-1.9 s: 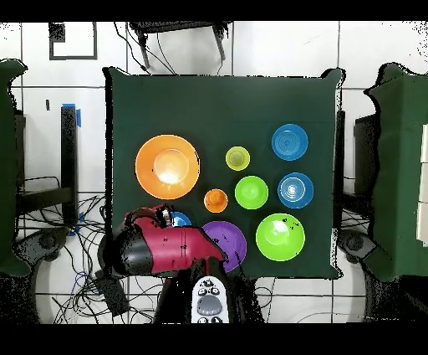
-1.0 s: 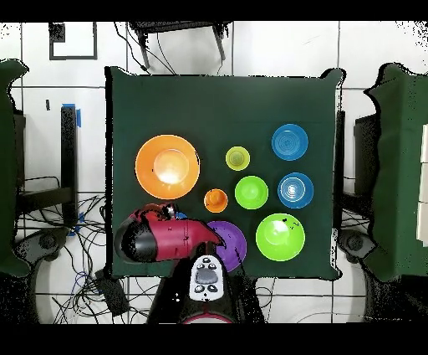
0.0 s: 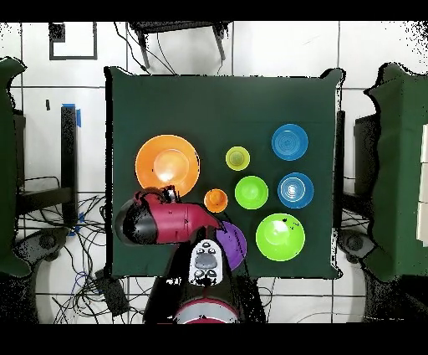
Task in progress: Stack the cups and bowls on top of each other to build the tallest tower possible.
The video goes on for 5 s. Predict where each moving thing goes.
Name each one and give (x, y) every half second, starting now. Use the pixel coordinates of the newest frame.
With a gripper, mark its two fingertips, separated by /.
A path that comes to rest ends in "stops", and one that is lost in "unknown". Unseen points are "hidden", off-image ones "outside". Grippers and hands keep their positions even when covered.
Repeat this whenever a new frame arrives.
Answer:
gripper: (156, 189)/(169, 187) (140, 182)/(153, 180) (129, 179)/(141, 177) (136, 164)/(148, 162) (137, 155)/(149, 153) (138, 154)/(150, 152) (137, 154)/(149, 153) (135, 159)/(147, 158) (131, 161)/(142, 160) (130, 161)/(142, 161) (135, 161)/(147, 161)

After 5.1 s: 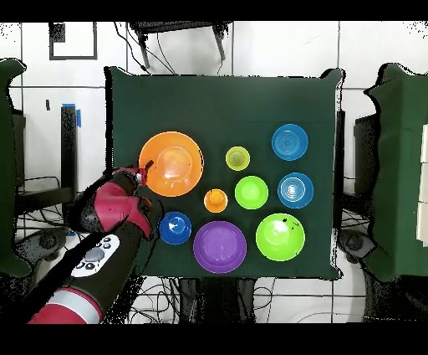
large orange bowl: (171, 164) (174, 163) (176, 162) (176, 159) (172, 157) (157, 158) (136, 159) (104, 170) (69, 196) (70, 213) (81, 215)
gripper: (137, 161)/(148, 162) (144, 162)/(144, 162) (146, 161)/(146, 161) (146, 151)/(146, 151) (144, 151)/(144, 151) (124, 152)/(124, 152) (114, 144)/(114, 144) (74, 152)/(74, 152) (43, 183)/(43, 183) (54, 205)/(54, 205) (72, 207)/(72, 207)

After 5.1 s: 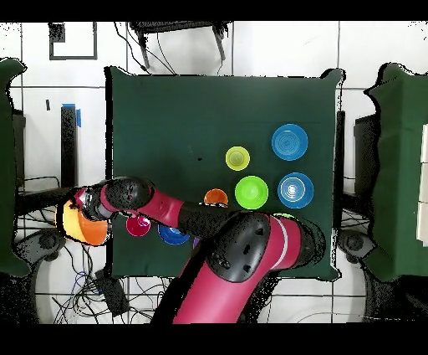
large orange bowl: (84, 215) (95, 216) (101, 208) (102, 199) (100, 191) (96, 188) (94, 186) (94, 188) (104, 179) (114, 167) (120, 162)
gripper: (74, 207)/(74, 207) (82, 208)/(82, 208) (89, 199)/(89, 199) (91, 189)/(91, 189) (90, 177)/(90, 177) (87, 175)/(87, 175) (87, 170)/(87, 170) (87, 170)/(87, 170) (93, 164)/(93, 164) (105, 151)/(105, 151) (111, 147)/(111, 147)

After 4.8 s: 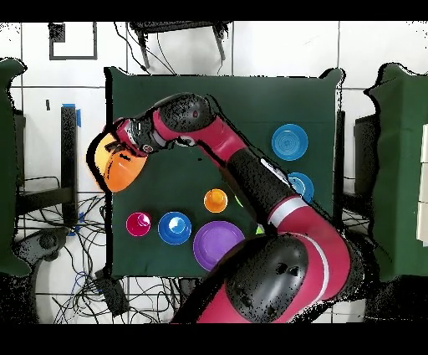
large orange bowl: (119, 162) (120, 162) (116, 165) (114, 178) (111, 181) (111, 180) (113, 176) (103, 178) (91, 172) (92, 158) (95, 150)
gripper: (109, 148)/(109, 148) (113, 147)/(113, 147) (115, 149)/(115, 149) (116, 165)/(116, 165) (116, 169)/(116, 169) (118, 167)/(118, 167) (120, 163)/(120, 163) (102, 165)/(102, 165) (85, 160)/(85, 160) (87, 144)/(87, 144) (93, 135)/(93, 135)

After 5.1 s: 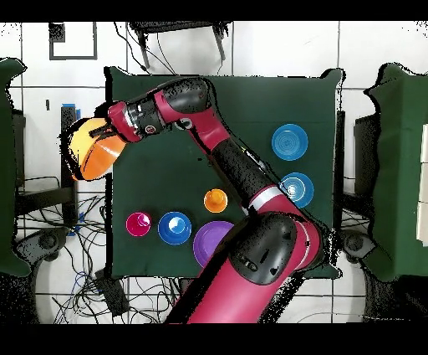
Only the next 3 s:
large orange bowl: (95, 148) (93, 145) (97, 149) (97, 157) (98, 167) (97, 167) (90, 167)
gripper: (93, 135)/(93, 135) (92, 131)/(92, 131) (97, 133)/(97, 133) (99, 141)/(99, 141) (105, 148)/(105, 148) (108, 146)/(108, 146) (102, 146)/(102, 146)

